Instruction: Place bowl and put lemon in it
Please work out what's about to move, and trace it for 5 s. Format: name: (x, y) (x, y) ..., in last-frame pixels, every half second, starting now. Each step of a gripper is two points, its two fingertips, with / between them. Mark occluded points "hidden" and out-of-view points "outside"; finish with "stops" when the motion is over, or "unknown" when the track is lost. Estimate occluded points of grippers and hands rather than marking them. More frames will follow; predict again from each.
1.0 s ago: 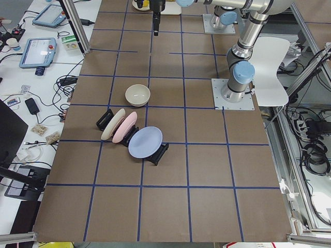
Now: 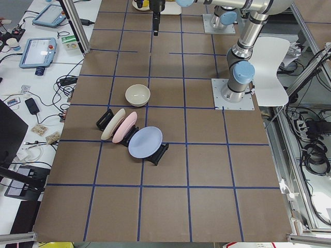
cream bowl: (138, 95) (138, 95) (138, 95) (138, 95) (138, 95) (138, 91) (138, 85) (139, 79) (142, 69) (145, 58) (147, 49)
right gripper: (156, 36)/(156, 34) (147, 53)/(147, 51) (141, 70)/(141, 67) (137, 87)/(137, 83) (133, 103)/(133, 99) (132, 105)/(132, 101) (133, 98)/(133, 95) (134, 92)/(134, 90) (137, 79)/(137, 77) (140, 65)/(141, 63) (143, 54)/(144, 52)

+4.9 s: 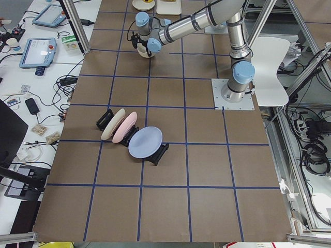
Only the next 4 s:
yellow lemon: (147, 1) hidden hidden (148, 46) (148, 49) stops
right gripper: (143, 54)/(144, 52) (143, 56)/(143, 53) (147, 49)/(147, 46) (151, 41)/(151, 38) (154, 41)/(154, 38) stops

